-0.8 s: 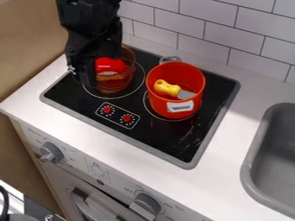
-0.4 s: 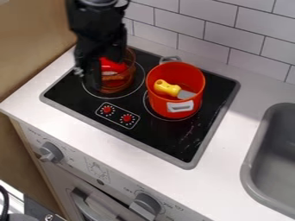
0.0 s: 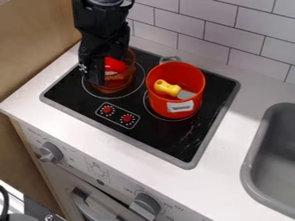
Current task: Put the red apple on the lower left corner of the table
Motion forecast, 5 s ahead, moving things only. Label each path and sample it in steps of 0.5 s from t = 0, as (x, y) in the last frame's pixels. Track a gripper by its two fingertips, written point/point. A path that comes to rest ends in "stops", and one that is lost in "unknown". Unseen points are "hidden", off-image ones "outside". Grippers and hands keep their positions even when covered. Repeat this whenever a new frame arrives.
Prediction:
red and white toy sushi: (109, 69) (109, 69) (109, 69) (109, 69) (110, 69) (112, 69) (114, 69) (118, 70) (121, 68) (117, 62) (111, 59)
transparent amber pot: (109, 68) (109, 68) (109, 68) (109, 68) (111, 68) (112, 68) (115, 68) (118, 68) stops
black robot gripper: (99, 84)/(121, 59) (99, 82)/(121, 57) (100, 72)/(121, 48) (101, 62)/(120, 40) (105, 66)/(122, 45) (110, 73)/(125, 52) (114, 76)/(128, 56) (117, 75)/(127, 60) (120, 72)/(128, 59) (116, 65)/(124, 52) (111, 63)/(120, 49)

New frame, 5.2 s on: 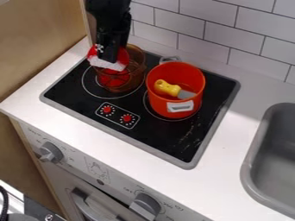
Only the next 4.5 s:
red and white toy sushi: (108, 58) (118, 78) (136, 110) (163, 131) (194, 142) (207, 148) (208, 149) stops
black robot gripper: (108, 62)/(118, 48) (119, 82)/(129, 68) (138, 118)/(147, 101) (169, 139)/(176, 121) (203, 153)/(208, 133) (217, 160)/(221, 140) (208, 162)/(219, 140) (198, 163)/(218, 140) (161, 141)/(186, 114) (111, 116)/(143, 86)

